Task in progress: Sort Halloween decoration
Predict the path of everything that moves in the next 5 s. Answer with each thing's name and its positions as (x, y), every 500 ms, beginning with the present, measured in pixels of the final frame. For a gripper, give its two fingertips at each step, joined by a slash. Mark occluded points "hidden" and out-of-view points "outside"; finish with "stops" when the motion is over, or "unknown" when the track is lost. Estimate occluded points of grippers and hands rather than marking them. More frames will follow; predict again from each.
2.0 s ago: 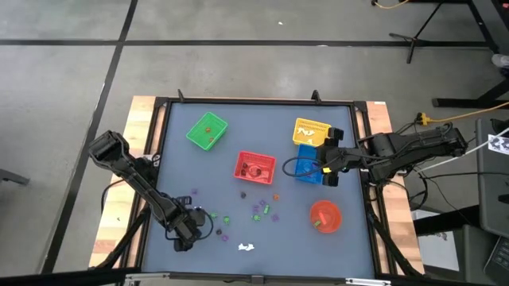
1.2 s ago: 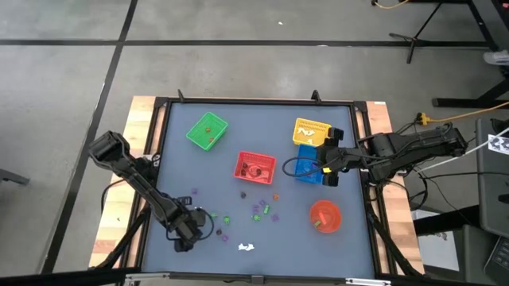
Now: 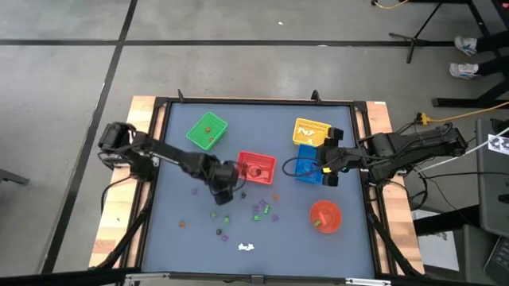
robot's left gripper: (223, 183)/(224, 186) (231, 157)/(233, 161) (230, 124)/(232, 128) (214, 124)/(216, 127) stops
robot's right gripper: (313, 163)/(315, 150) (313, 163)/(315, 150) (313, 163)/(315, 150) (311, 169)/(312, 156) (294, 190)/(292, 177) (282, 201)/(283, 190) (274, 224)/(273, 211) (274, 225)/(274, 213) (273, 222)/(275, 210) (274, 224)/(276, 213) (275, 223)/(276, 217)

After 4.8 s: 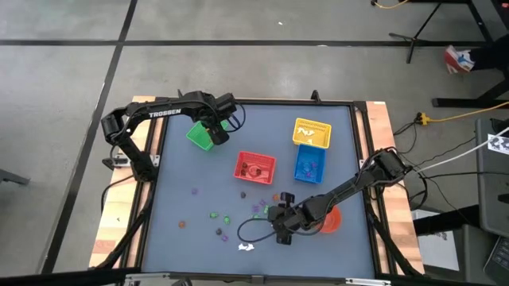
robot's left gripper: (213, 123)/(217, 130) (213, 123)/(217, 130) (213, 123)/(217, 130) (213, 123)/(217, 130) (214, 122)/(218, 130) (214, 122)/(218, 129) (217, 121)/(221, 128) (219, 120)/(223, 127) (224, 122)/(227, 129) (234, 127)/(237, 136) (242, 171)/(244, 180)
robot's right gripper: (275, 223)/(276, 216) (275, 222)/(276, 217) (272, 225)/(272, 220) (277, 218)/(277, 212) (297, 182)/(297, 176) (314, 152)/(316, 146) (311, 161)/(312, 155) (312, 164)/(313, 159) (311, 164)/(312, 158) (307, 166)/(310, 155) (307, 166)/(310, 155)

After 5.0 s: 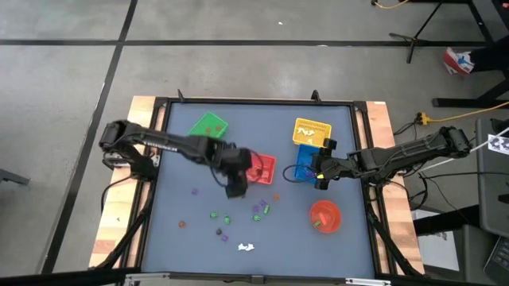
robot's left gripper: (242, 171)/(244, 180) (242, 220)/(240, 230) (240, 234)/(237, 244) (244, 238)/(240, 248) (244, 242)/(241, 251) (244, 243)/(241, 252) (244, 243)/(242, 250) stops

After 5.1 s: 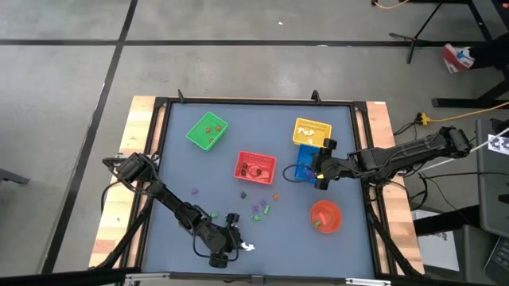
small white ghost: (243, 245) (243, 245) (244, 245) (251, 237) (269, 212) (293, 173) (300, 146) (306, 132) stops
robot's left gripper: (244, 244)/(242, 248) (243, 245)/(243, 247) (244, 245)/(243, 248) (249, 240)/(249, 242) (270, 216)/(269, 218) (293, 169)/(293, 171) (297, 137)/(297, 139) (307, 133)/(307, 135) (308, 126)/(310, 131) (306, 123)/(311, 133) (307, 143)/(309, 154)
robot's right gripper: (307, 166)/(310, 155) (307, 166)/(310, 155) (307, 166)/(310, 155) (307, 166)/(310, 155) (307, 166)/(310, 155) (303, 177)/(303, 165) stops

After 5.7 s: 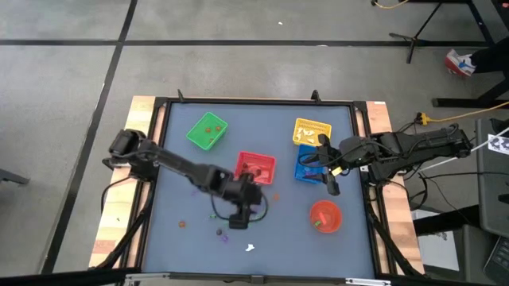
small green decoration: (256, 218) (256, 218) hidden hidden hidden hidden hidden (270, 194) (280, 179) stops
robot's left gripper: (258, 200)/(257, 212) (254, 211)/(253, 223) (258, 215)/(256, 227) (256, 216)/(255, 226) (255, 218)/(255, 223) (255, 220)/(255, 221) (257, 217)/(257, 219) (272, 195)/(272, 196) (281, 178)/(282, 179) stops
robot's right gripper: (303, 177)/(301, 164) (302, 178)/(300, 165) (295, 182)/(294, 169) (292, 184)/(291, 172) (292, 185)/(291, 172) (292, 185)/(291, 172) (292, 184)/(291, 172) (284, 183)/(284, 171) (282, 181)/(285, 173) stops

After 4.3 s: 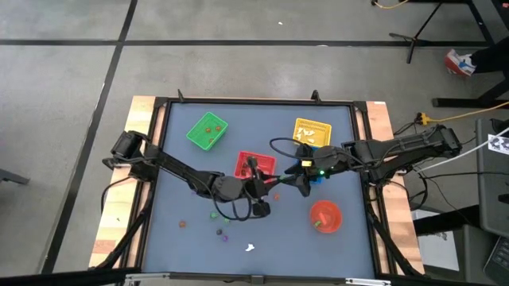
small green decoration: (281, 178) (281, 178) (281, 178) (283, 180) (288, 184) hidden hidden hidden (317, 210) stops
robot's left gripper: (282, 177)/(282, 178) (282, 177)/(282, 179) (282, 177)/(282, 179) (283, 178)/(283, 182) (281, 177)/(283, 187) (281, 177)/(282, 187) (281, 177)/(282, 187) (281, 177)/(282, 187) (280, 180)/(281, 190) (275, 189)/(277, 199) (264, 203)/(265, 214)
robot's right gripper: (282, 181)/(285, 173) (282, 180)/(285, 174) (283, 177)/(284, 176) (284, 178)/(284, 177) (294, 188)/(294, 187) (321, 202)/(321, 201) (328, 215)/(328, 214) (328, 216)/(328, 213) (325, 214)/(325, 206) stops

